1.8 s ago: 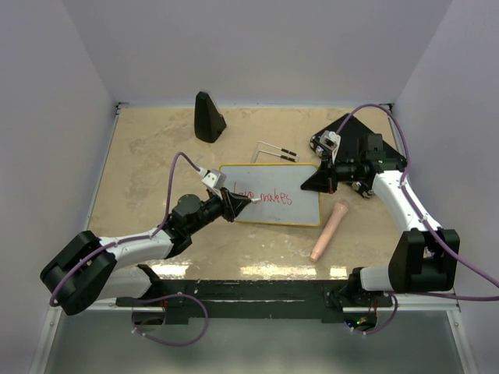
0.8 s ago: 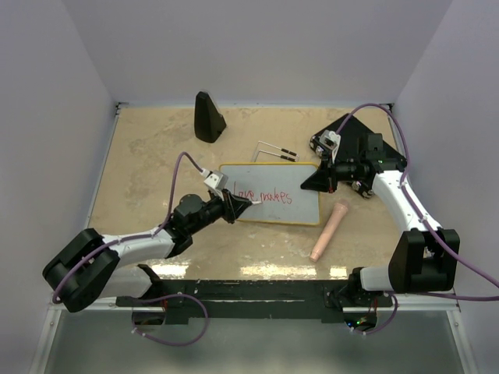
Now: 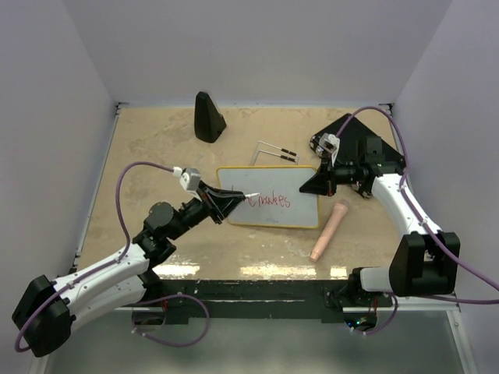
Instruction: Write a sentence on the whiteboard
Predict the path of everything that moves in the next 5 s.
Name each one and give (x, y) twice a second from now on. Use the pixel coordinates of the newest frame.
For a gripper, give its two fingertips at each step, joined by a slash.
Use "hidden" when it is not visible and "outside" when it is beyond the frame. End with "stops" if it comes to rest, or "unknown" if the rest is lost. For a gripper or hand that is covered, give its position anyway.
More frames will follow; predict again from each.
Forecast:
white marker pen: (242, 197) (246, 203) (240, 200) (234, 201) (239, 206) (251, 208) (274, 211) (284, 207) (285, 202) (285, 201) (286, 198)
robot's left gripper: (243, 194)/(245, 196) (250, 202)/(251, 204) (242, 197)/(244, 198) (233, 198)/(234, 199) (238, 203)/(240, 204) (247, 205)/(248, 207) (276, 212)/(278, 213) (283, 201)/(286, 202) (284, 197)/(287, 198) stops

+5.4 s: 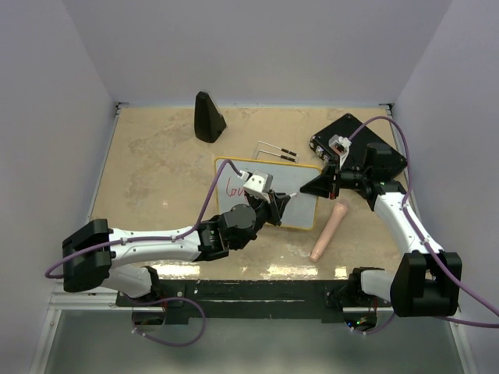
white marker pen: (287, 197) (286, 202) (286, 206) (286, 208) (287, 206) (286, 207) (286, 206) (287, 205) stops
robot's left gripper: (286, 194)/(288, 195) (285, 199)/(288, 200) (286, 204)/(288, 205) (286, 206)/(288, 207) (289, 204)/(292, 205) (287, 202)/(289, 203) (285, 202)/(287, 203) (287, 203)/(289, 205) stops

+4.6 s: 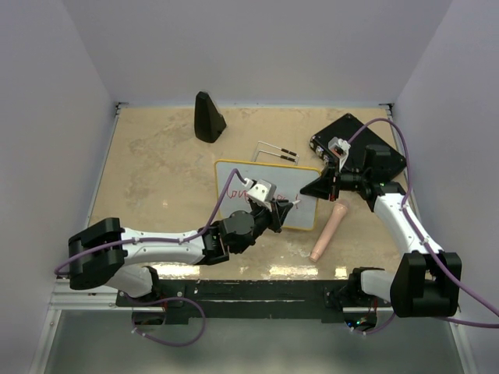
white marker pen: (290, 204) (290, 204) (289, 206) (291, 205) (292, 206) (292, 211) (296, 209) (292, 212) (287, 217) (283, 220) (289, 213)
robot's left gripper: (289, 201)/(291, 202) (289, 201)/(292, 203) (288, 204)/(291, 205) (289, 203)/(291, 204) (291, 203)/(293, 204) (291, 208)/(293, 209) (295, 205)/(297, 207) (292, 204)/(294, 205) (285, 213)/(287, 214) (283, 216)/(285, 218) (291, 212)/(293, 214)

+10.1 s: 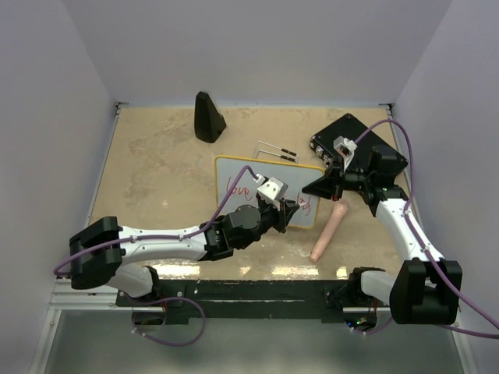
robot's left gripper: (296, 202)/(298, 203) (300, 200)/(302, 202) (299, 203)/(301, 205) (302, 208)/(304, 210) (302, 205)/(304, 207) (302, 205)/(304, 207) (304, 203)/(306, 205) (300, 200)/(302, 201) (299, 203)/(301, 205) (303, 210)/(305, 211) (298, 205)/(300, 207)

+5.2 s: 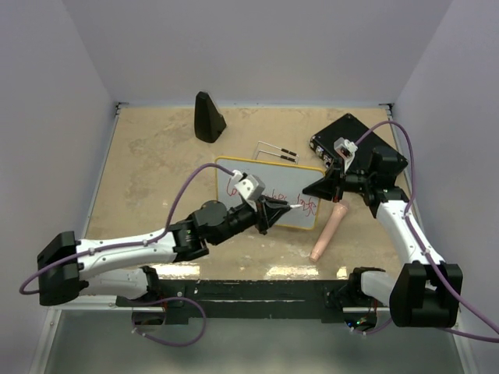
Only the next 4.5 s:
yellow-framed whiteboard: (269, 192) (278, 189) (281, 192) (283, 195) (282, 196) (281, 196) (280, 196) (277, 195) (273, 190) (269, 183)
white marker pen: (288, 207) (237, 201) (230, 215) (227, 224) (228, 223) (228, 222) (228, 221) (231, 221) (232, 216) (227, 203)
robot's left gripper: (287, 203)/(289, 205) (237, 198)/(239, 199) (228, 218)/(230, 219) (227, 220)/(229, 221) (228, 220)/(230, 221) (227, 219)/(229, 220) (227, 218)/(229, 219) (231, 218)/(232, 219) (230, 210)/(232, 212) (225, 200)/(227, 201)
robot's right gripper: (303, 189)/(303, 189) (310, 184)/(310, 183) (313, 188)/(313, 187) (312, 190)/(312, 190) (311, 190)/(312, 190) (311, 191)/(311, 191) (310, 191)/(311, 191) (309, 192)/(309, 191) (307, 184)/(307, 183) (306, 178)/(306, 177)

